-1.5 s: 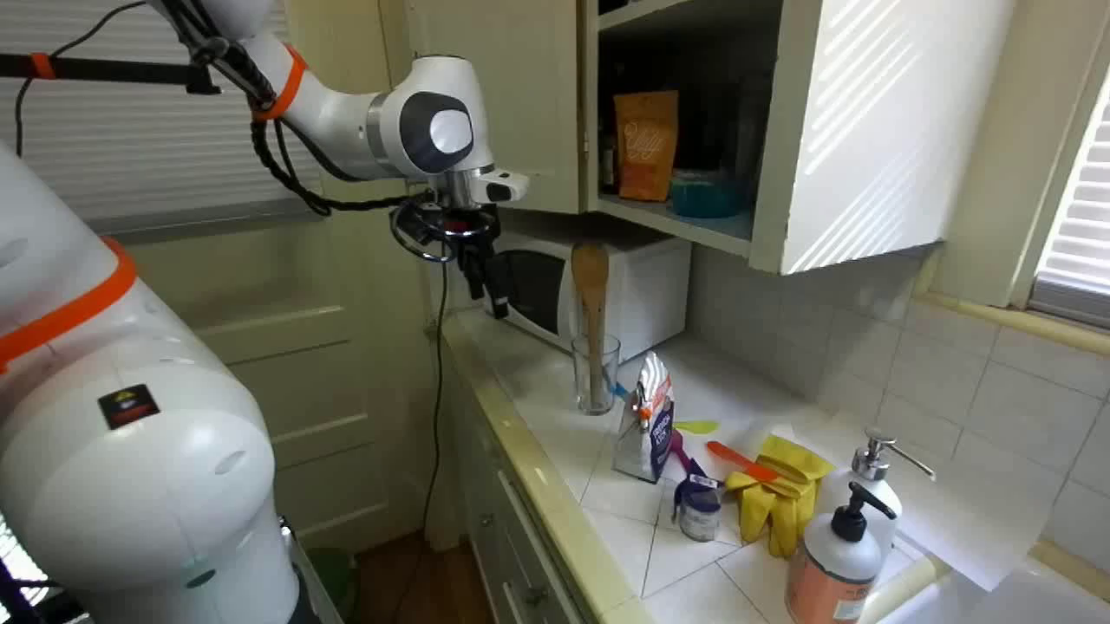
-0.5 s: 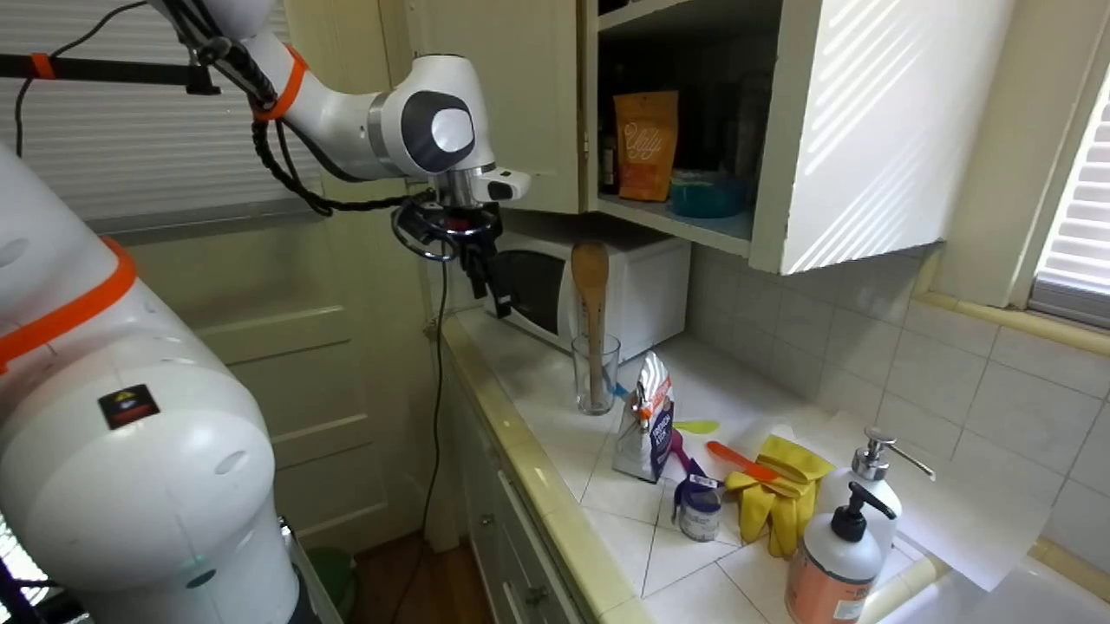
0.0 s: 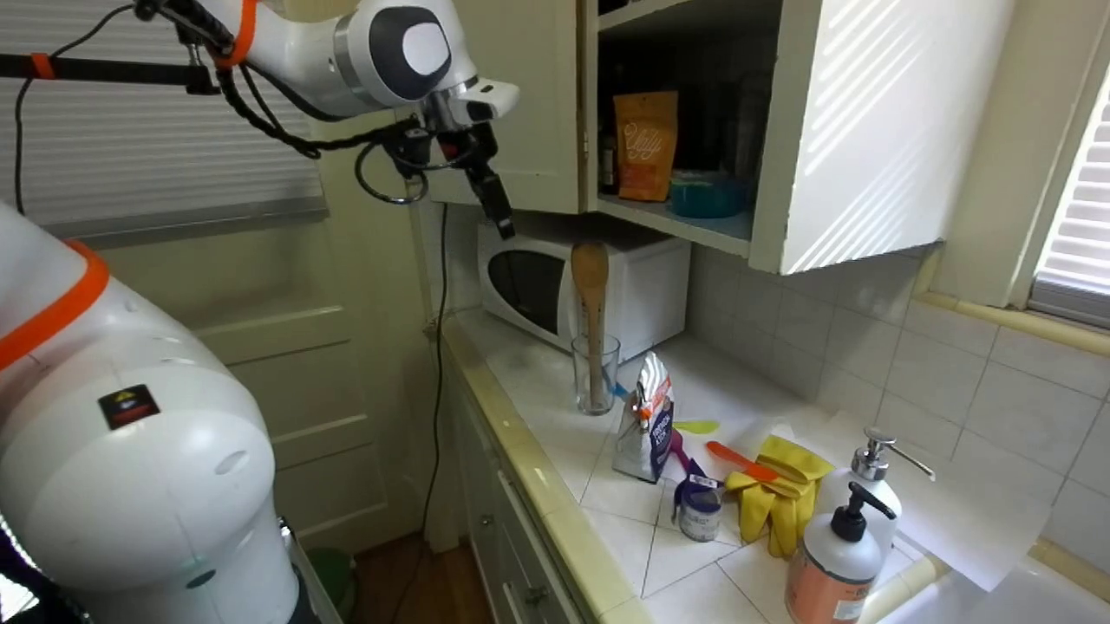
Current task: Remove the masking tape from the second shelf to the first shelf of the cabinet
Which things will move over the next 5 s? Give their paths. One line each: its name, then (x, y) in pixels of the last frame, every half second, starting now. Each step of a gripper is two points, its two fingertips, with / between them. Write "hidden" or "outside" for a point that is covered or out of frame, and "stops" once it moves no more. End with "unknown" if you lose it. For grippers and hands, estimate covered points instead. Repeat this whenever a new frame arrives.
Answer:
gripper: (510, 236)/(495, 217) (521, 154)/(512, 127) (555, 59)/(545, 18) outside outside outside outside outside outside outside outside

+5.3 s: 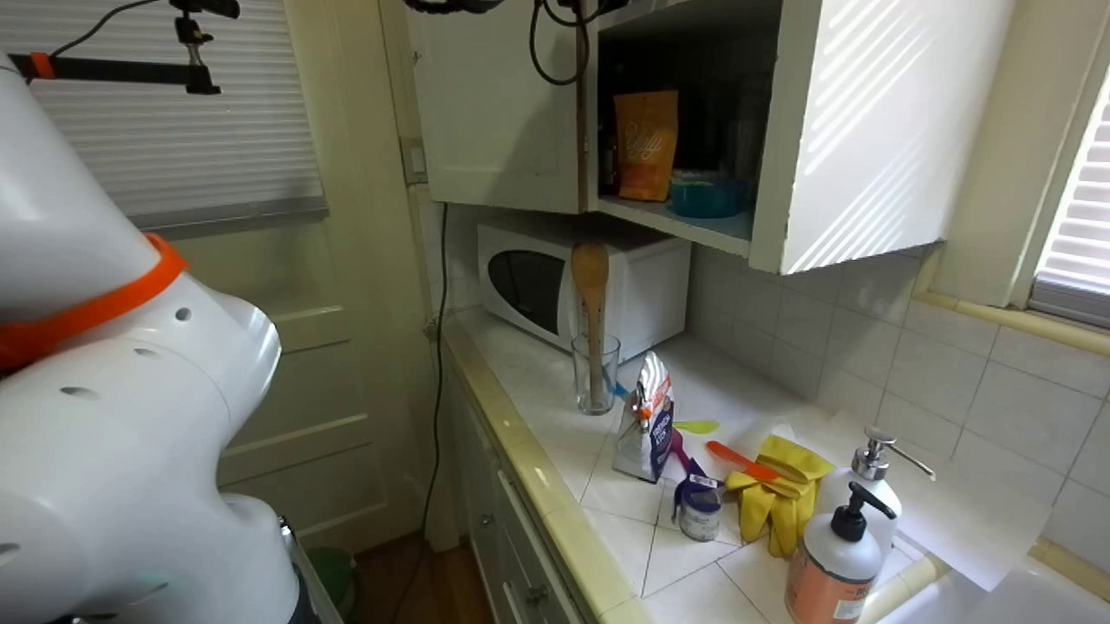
white masking tape roll: hidden hidden hidden hidden hidden hidden hidden (600, 3) (606, 96) (612, 170) (618, 195)
gripper: outside outside outside outside outside outside outside outside (605, 82)/(609, 74) (625, 185)/(631, 178) (617, 220)/(625, 214)

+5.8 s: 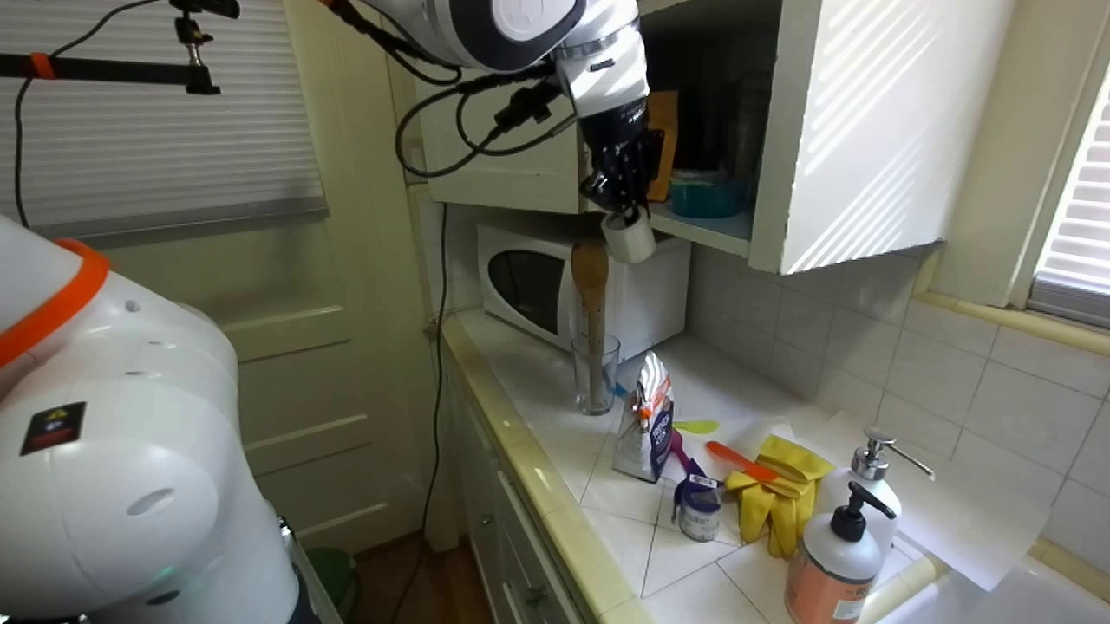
white masking tape roll: (628, 236) (668, 224) (693, 203) (710, 190) (723, 183) (730, 185) (733, 194) (735, 201) (740, 205) stops
gripper: (635, 228)/(641, 221) (679, 219)/(683, 212) (690, 195)/(693, 188) (714, 183)/(716, 175) (725, 171)/(726, 164) (738, 179)/(740, 172) (737, 189)/(739, 182) (735, 199)/(745, 172) (729, 188)/(745, 142) (712, 187)/(727, 143) (604, 201)/(624, 170)

